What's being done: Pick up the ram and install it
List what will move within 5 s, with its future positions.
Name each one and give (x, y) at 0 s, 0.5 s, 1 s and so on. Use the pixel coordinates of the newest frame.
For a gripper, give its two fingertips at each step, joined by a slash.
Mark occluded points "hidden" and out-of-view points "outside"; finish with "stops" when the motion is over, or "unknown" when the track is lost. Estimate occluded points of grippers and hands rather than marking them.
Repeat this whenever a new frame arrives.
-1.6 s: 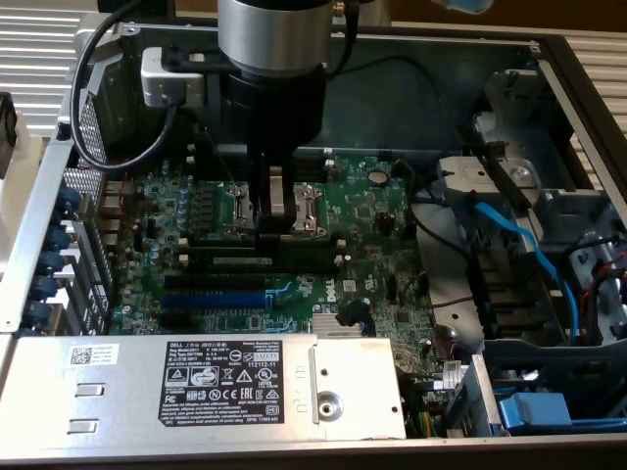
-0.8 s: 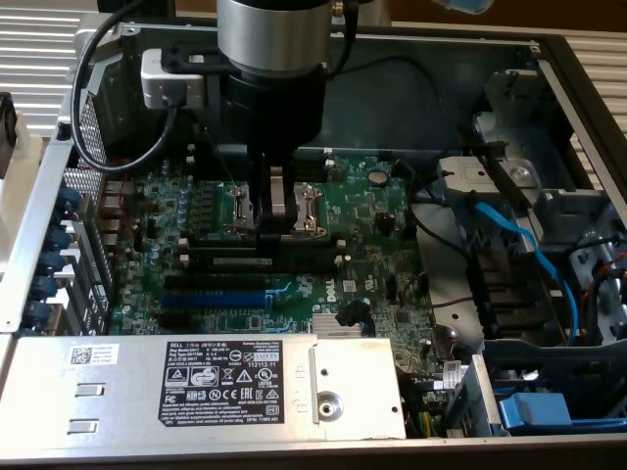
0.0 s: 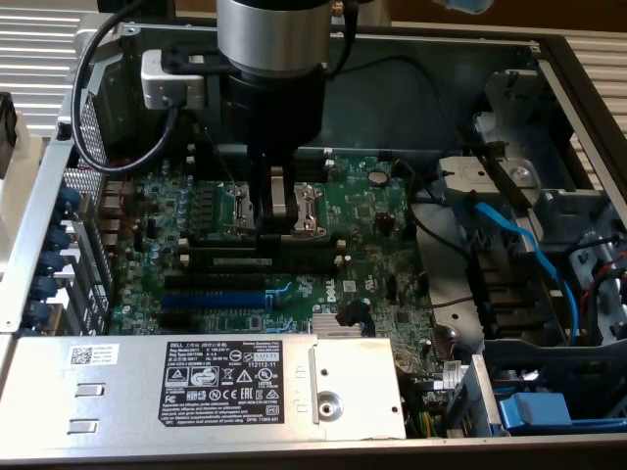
gripper: (268, 259)/(268, 259) (268, 260)/(268, 260) (268, 260)/(268, 260) (269, 257)/(269, 257) (269, 248)/(269, 248) (269, 242)/(269, 242) stops

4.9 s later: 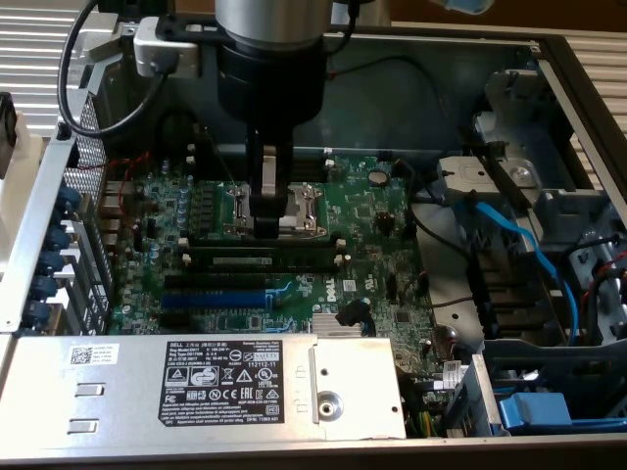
gripper: (266, 242)/(266, 242) (264, 242)/(264, 242) (262, 242)/(262, 242) (261, 242)/(261, 242) (259, 242)/(259, 243) (258, 243)/(258, 243) (257, 243)/(257, 243) (255, 243)/(255, 243) stops

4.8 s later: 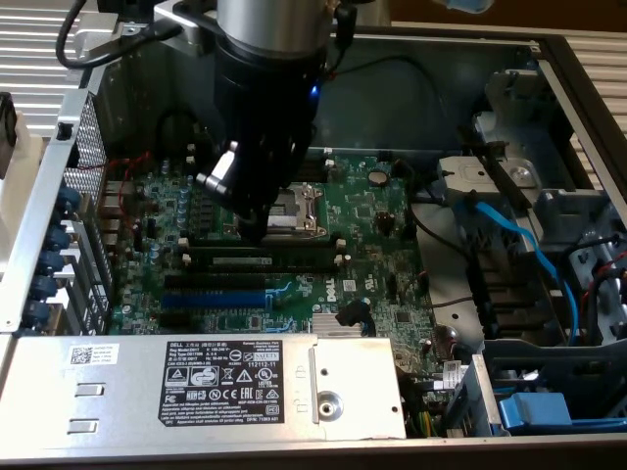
gripper: (251, 243)/(251, 243) (250, 243)/(250, 244) (249, 244)/(249, 244) (248, 245)/(248, 245) (253, 245)/(253, 245) (265, 245)/(265, 245) (271, 242)/(271, 242) stops

